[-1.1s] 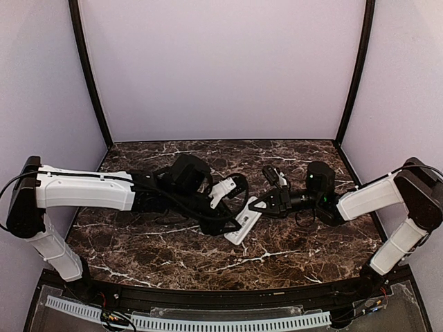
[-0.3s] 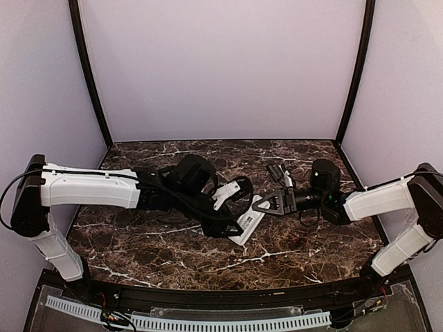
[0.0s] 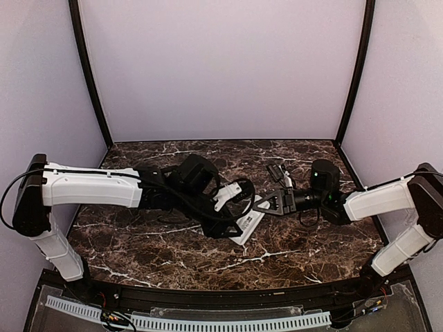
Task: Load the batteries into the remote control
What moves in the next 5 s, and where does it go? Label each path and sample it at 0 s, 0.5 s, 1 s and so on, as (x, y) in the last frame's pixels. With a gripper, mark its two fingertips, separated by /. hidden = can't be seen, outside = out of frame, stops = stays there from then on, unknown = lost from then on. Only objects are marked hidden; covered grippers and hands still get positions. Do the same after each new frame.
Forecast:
white remote control: (249, 220) (249, 221) (248, 205) (248, 201) (248, 198) (244, 194) (244, 178) (247, 174) (247, 176) (245, 183) (240, 195)
robot's left gripper: (234, 224)/(240, 233) (232, 221)/(239, 236) (223, 209)/(234, 229) (227, 199)/(245, 226) (234, 198)/(248, 217) (230, 200)/(241, 213) (238, 189)/(244, 203) (245, 191)/(247, 206) (245, 192)/(247, 207) (232, 187)/(237, 212) (166, 168)/(188, 173)
robot's right gripper: (252, 207)/(252, 208) (252, 207)/(252, 208) (253, 193)/(253, 192) (252, 188)/(253, 188) (252, 186)/(253, 186) (253, 180)/(258, 181) (277, 172)/(268, 155) (265, 180)/(249, 160) (250, 172)/(242, 158) (246, 174)/(241, 162) (232, 187)/(236, 178)

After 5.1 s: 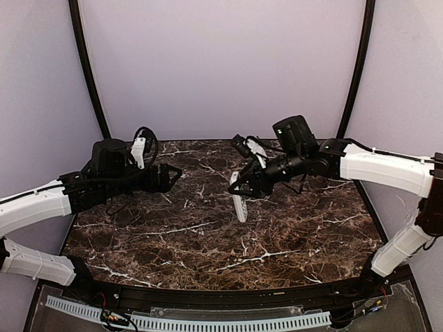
white remote control: (239, 197) (245, 212) (242, 209) (238, 210) (236, 209) (235, 209) (235, 209) (235, 209) (235, 209) (229, 211) (223, 213)
robot's left gripper: (159, 170)/(182, 173) (149, 183)/(173, 183) (148, 191)/(172, 193) (147, 192)/(171, 193) (147, 193)/(171, 195) (147, 193)/(171, 195) (148, 193)/(172, 196) (149, 193)/(172, 196) (149, 192)/(172, 195) (149, 192)/(172, 194) (152, 191)/(176, 194)
robot's right gripper: (230, 190)/(235, 181) (233, 206)/(240, 198) (228, 206)/(235, 197) (224, 208)/(232, 200) (221, 210)/(229, 201) (217, 211)/(229, 199) (236, 182)/(250, 171) (254, 201)/(266, 189) (251, 210)/(264, 198) (235, 226)/(247, 213) (229, 227)/(244, 214)

